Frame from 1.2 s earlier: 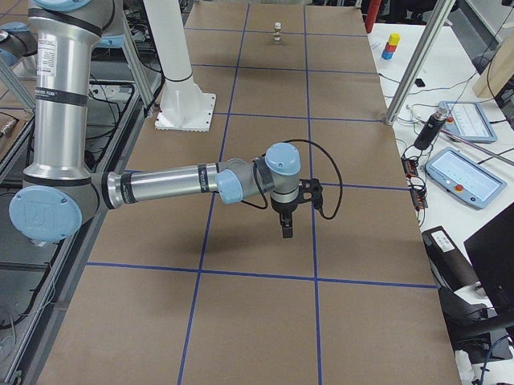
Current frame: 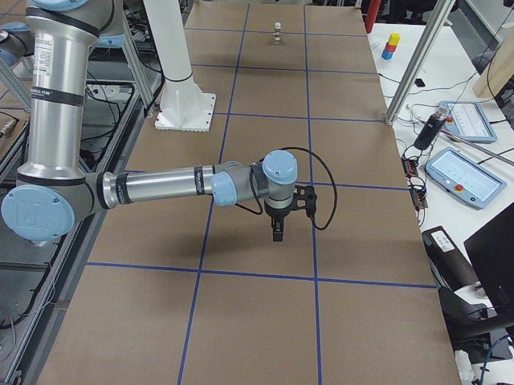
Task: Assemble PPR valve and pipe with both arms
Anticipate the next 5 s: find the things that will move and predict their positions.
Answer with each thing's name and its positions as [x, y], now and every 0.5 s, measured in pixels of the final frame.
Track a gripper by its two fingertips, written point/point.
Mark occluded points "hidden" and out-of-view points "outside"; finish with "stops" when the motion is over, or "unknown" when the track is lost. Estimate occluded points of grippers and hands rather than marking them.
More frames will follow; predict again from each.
white PPR valve: [277, 33] [277, 33] [277, 33] [277, 33] [277, 33] [277, 33] [278, 33] [278, 34] [279, 42] [280, 56] [283, 73]
robot's left gripper: outside/[275, 1] [282, 9]/[281, 16] [280, 17]/[278, 24] [276, 19]/[274, 26] [275, 21]/[274, 28] [275, 23]/[274, 28] [276, 25]/[275, 28] [277, 25]/[277, 28] [281, 26]/[281, 29] [278, 55]/[279, 58] [282, 84]/[284, 88]
robot's right gripper: [276, 212]/[277, 237] [276, 207]/[278, 232] [276, 203]/[280, 227] [276, 203]/[280, 227] [276, 204]/[280, 228] [276, 204]/[280, 228] [276, 204]/[280, 228] [276, 204]/[280, 228] [275, 200]/[279, 223] [273, 190]/[277, 213] [270, 187]/[275, 209]

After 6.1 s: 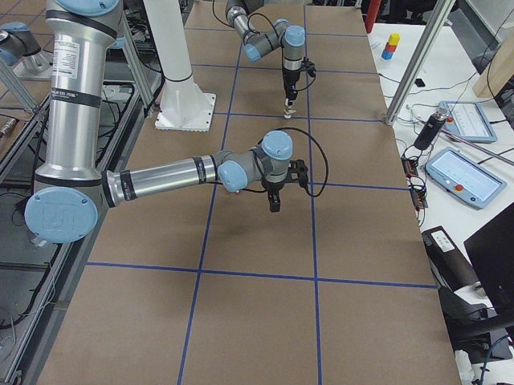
robot's left gripper: [287, 101]/[289, 106] [286, 102]/[288, 106] [286, 102]/[288, 106] [286, 102]/[288, 106] [286, 102]/[287, 106] [286, 101]/[289, 106] [285, 98]/[288, 104] [279, 85]/[281, 90] [279, 81]/[281, 87] stops
robot's right gripper: [269, 186]/[273, 208] [269, 186]/[273, 208] [269, 186]/[273, 208] [269, 186]/[273, 208] [269, 186]/[273, 208] [269, 186]/[273, 209] [269, 185]/[273, 207] [263, 176]/[266, 197] [241, 169]/[246, 188] [235, 168]/[240, 185] [235, 171]/[240, 187]

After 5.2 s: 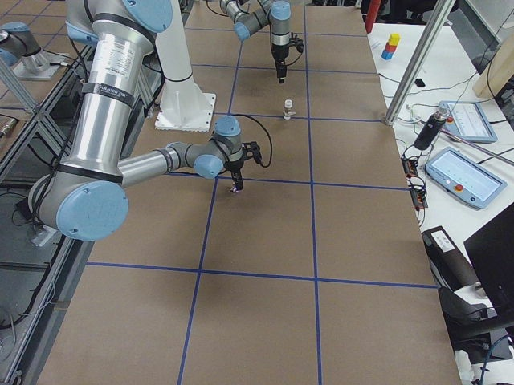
small chrome pipe fitting: [235, 187] [235, 187] [235, 187] [240, 179] [250, 164] [264, 135] [276, 109] [284, 98] [288, 96] stops
robot's left gripper: [278, 79]/[280, 84] [278, 78]/[280, 84] [278, 78]/[280, 84] [278, 78]/[280, 84] [277, 72]/[278, 77] [277, 58]/[277, 64] [279, 49]/[279, 54] [280, 43]/[279, 49] stops
robot's right gripper: [235, 174]/[239, 189] [234, 177]/[239, 191] [235, 181]/[238, 189] [236, 182]/[237, 188] [243, 170]/[245, 175] [264, 129]/[265, 134] [281, 101]/[280, 105] [288, 93]/[287, 97] stops

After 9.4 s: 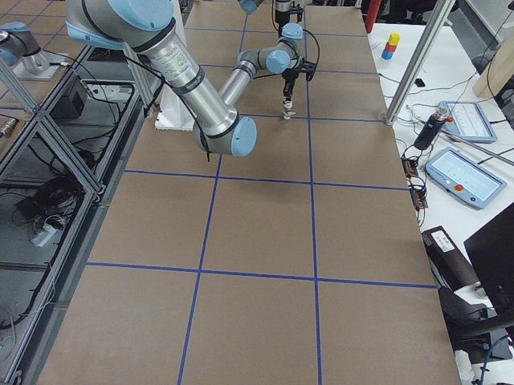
robot's left gripper: [280, 43]/[279, 48] [280, 43]/[279, 48] [280, 43]/[279, 48] [280, 42]/[280, 47] [284, 32]/[282, 38] [287, 13]/[283, 19] outside/[284, 3] outside stops
robot's right gripper: [289, 96]/[288, 101] [290, 95]/[287, 103] [291, 93]/[287, 103] [290, 89]/[286, 102] [285, 106]/[282, 121] [284, 145]/[285, 162] [276, 191]/[280, 212] [272, 222]/[275, 247] stops

